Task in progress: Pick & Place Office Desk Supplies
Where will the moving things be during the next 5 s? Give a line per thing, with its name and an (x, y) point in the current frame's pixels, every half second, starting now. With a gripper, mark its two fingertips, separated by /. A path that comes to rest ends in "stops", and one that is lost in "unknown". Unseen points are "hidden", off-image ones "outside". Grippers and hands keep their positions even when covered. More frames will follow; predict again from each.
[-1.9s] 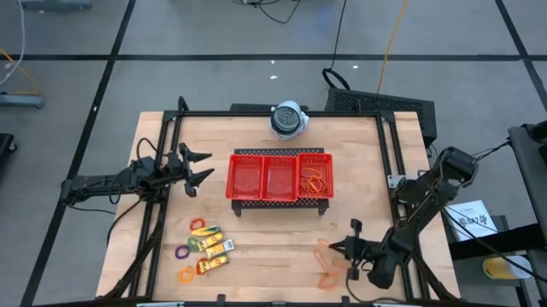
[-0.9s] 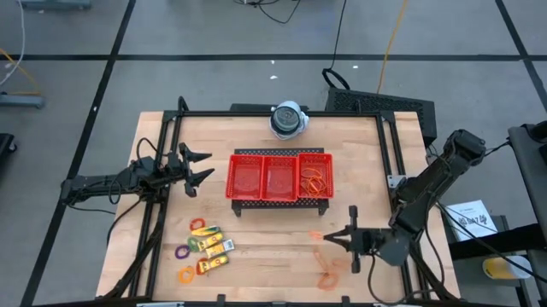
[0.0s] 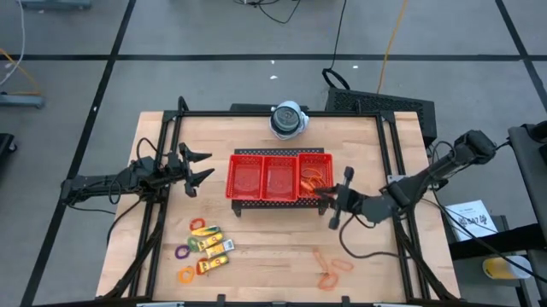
orange rubber band: (308, 186) (310, 179) (312, 172) (313, 171) (314, 177) (315, 184) stops
robot's right gripper: (314, 188)/(314, 188) (316, 173)/(316, 173) (319, 169)/(319, 169) (319, 169)/(319, 169) (318, 171)/(320, 167) (316, 170)/(318, 165) (313, 204)/(312, 198) (346, 266)/(342, 261) outside (336, 290)/(329, 270) (338, 270)/(336, 254)

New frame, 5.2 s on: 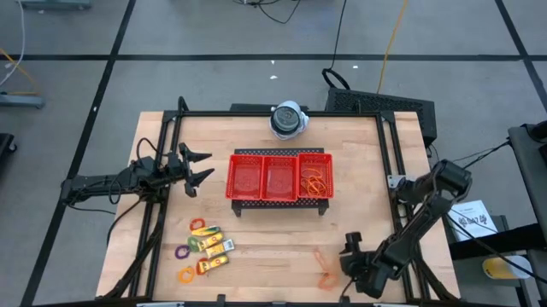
orange rubber band: (343, 265) (343, 265) (343, 265) (345, 263) (344, 260) (337, 258) (327, 247) (321, 223) (315, 199) (313, 190) (311, 184)
robot's right gripper: (343, 271)/(341, 256) (347, 271)/(345, 259) (348, 261)/(348, 260) (347, 260)/(347, 260) (343, 258)/(343, 258) (336, 259)/(336, 259) (322, 252)/(322, 252) (318, 234)/(318, 234) (316, 201)/(316, 200) (313, 173)/(313, 173) (315, 164)/(316, 163)

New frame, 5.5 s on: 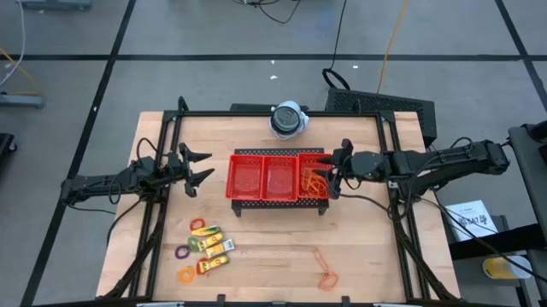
robot's right gripper: (314, 169)/(317, 160) (313, 194)/(312, 183) (332, 247)/(326, 235) (331, 286)/(325, 273) (331, 279)/(328, 268) (334, 278)/(332, 268) (335, 277)/(333, 267) (335, 274)/(334, 272) (334, 275)/(334, 271) (333, 277)/(332, 269) (330, 274)/(329, 268)

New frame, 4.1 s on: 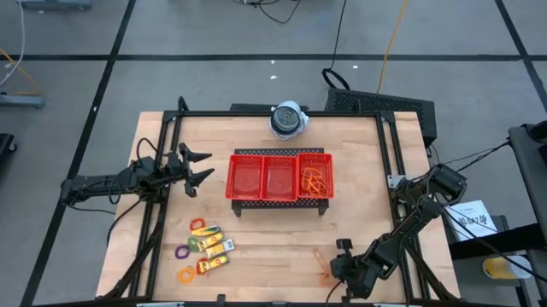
robot's right gripper: (334, 276)/(333, 271) (333, 277)/(332, 270) (330, 274)/(329, 268) (329, 273)/(328, 268) (328, 272)/(328, 270) (329, 273)/(328, 270) (330, 272)/(329, 265) (330, 271)/(329, 266) (332, 268)/(331, 263) (331, 266)/(330, 265) (327, 263)/(327, 263)

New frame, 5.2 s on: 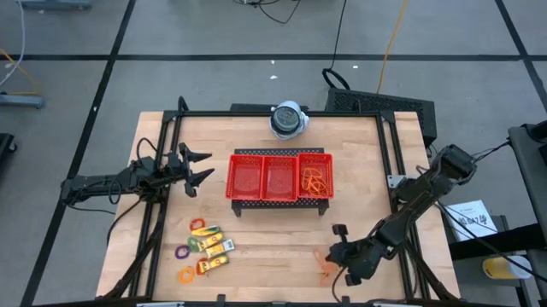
orange rubber band: (328, 265) (325, 235) (321, 206) (317, 177) (317, 174) (318, 174) (317, 176) (316, 176) (316, 176) (317, 178) (312, 182)
robot's right gripper: (326, 261)/(326, 261) (324, 252)/(324, 252) (322, 207)/(322, 207) (321, 169)/(321, 169) (319, 165)/(322, 160) (321, 170)/(325, 161) (320, 171)/(325, 162) (318, 179)/(322, 168) (319, 173)/(325, 163) (319, 181)/(322, 171) (319, 172)/(324, 163)

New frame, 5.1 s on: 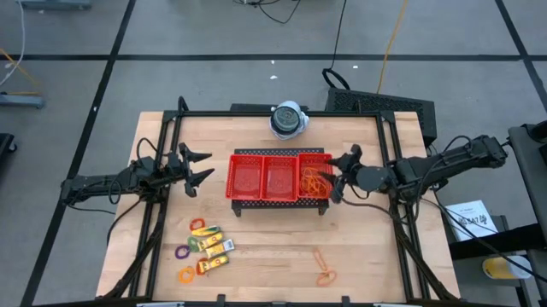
orange rubber band: (327, 278) (327, 278) (327, 278) (327, 278) (327, 278) (327, 278) (327, 278) (325, 278) (325, 278) (322, 275) (320, 267)
robot's right gripper: (319, 171)/(324, 162) (314, 200)/(314, 190) (332, 277)/(323, 265) outside outside (335, 286)/(331, 269) (336, 281)/(332, 266) (336, 275)/(334, 272) (333, 274)/(333, 274) (329, 273)/(329, 273) (327, 260)/(327, 260)

